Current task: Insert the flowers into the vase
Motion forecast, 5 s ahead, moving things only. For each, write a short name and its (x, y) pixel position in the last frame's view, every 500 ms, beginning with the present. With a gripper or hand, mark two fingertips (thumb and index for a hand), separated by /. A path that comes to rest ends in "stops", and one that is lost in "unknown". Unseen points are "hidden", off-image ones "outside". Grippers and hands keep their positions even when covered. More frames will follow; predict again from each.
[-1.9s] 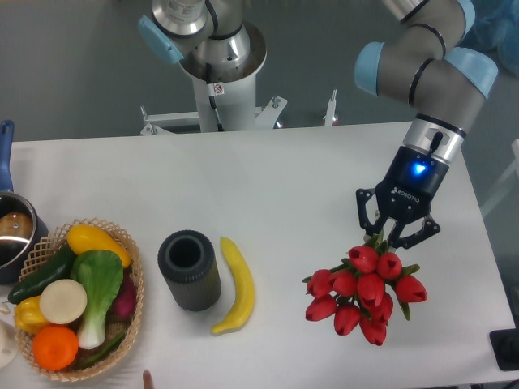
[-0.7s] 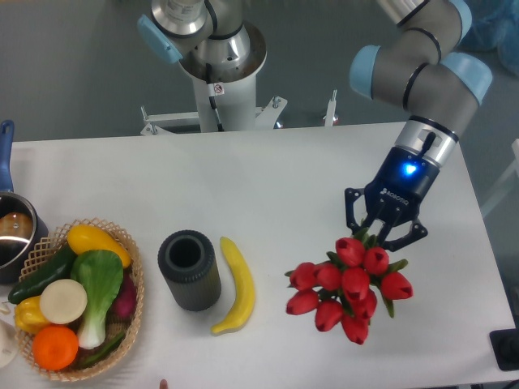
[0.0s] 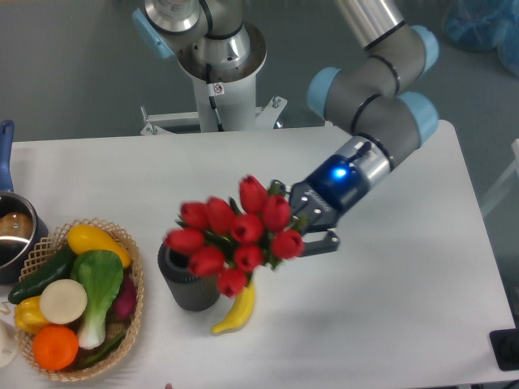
red tulip bouquet: (237, 237) (191, 169) (155, 130) (152, 143) (158, 159) (163, 175) (167, 190) (170, 203) (173, 210) (177, 214) (179, 217)
human hand: (133, 387)/(169, 385) (139, 387)/(177, 370) (142, 387)/(179, 375) (142, 387)/(179, 378) (142, 387)/(179, 382) (142, 387)/(179, 384) (142, 387)/(179, 386) (142, 387)/(179, 387) outside outside outside
gripper: (260, 263)/(248, 251) (206, 220)/(197, 209) (165, 182)/(156, 170) (163, 199)/(155, 187) (171, 212)/(162, 200) (173, 221)/(165, 209) (178, 235)/(170, 224) (181, 243)/(172, 232) (183, 247)/(175, 237) (186, 252)/(178, 241) (189, 253)/(180, 242)

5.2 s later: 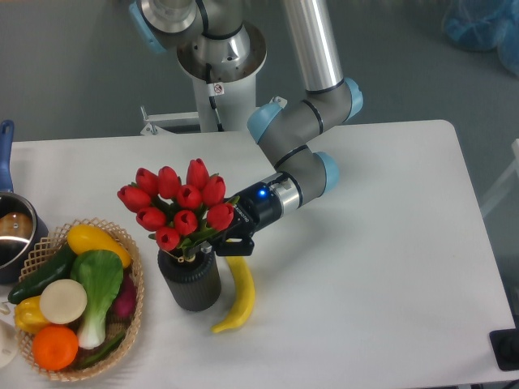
red tulip bouquet: (179, 217) (199, 216) (199, 212) (196, 212) (194, 214) (194, 211) (195, 206) (198, 206) (203, 212) (198, 223) (191, 235)
gripper: (189, 253)/(180, 242) (193, 256)/(178, 238) (194, 255)/(177, 235) (195, 257)/(176, 234) (193, 262)/(174, 238) (196, 265)/(176, 239) (203, 266)/(178, 232) (203, 267)/(178, 230) (209, 272)/(183, 232) (202, 272)/(177, 233) (210, 270)/(182, 229)

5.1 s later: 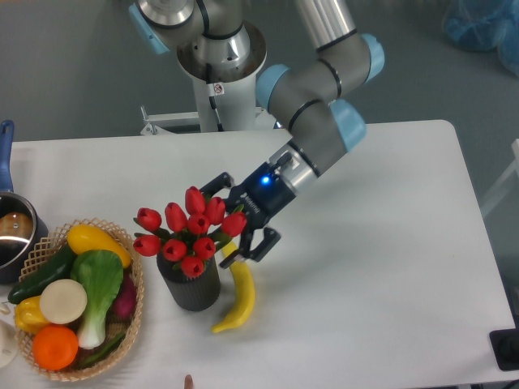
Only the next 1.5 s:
human hand: (150, 387)/(188, 377) (133, 387)/(170, 375) (147, 355)/(191, 336) (168, 310)/(221, 283)
gripper: (219, 266)/(190, 227) (312, 240)/(273, 212) (399, 201)/(354, 183) (431, 150)/(389, 134)

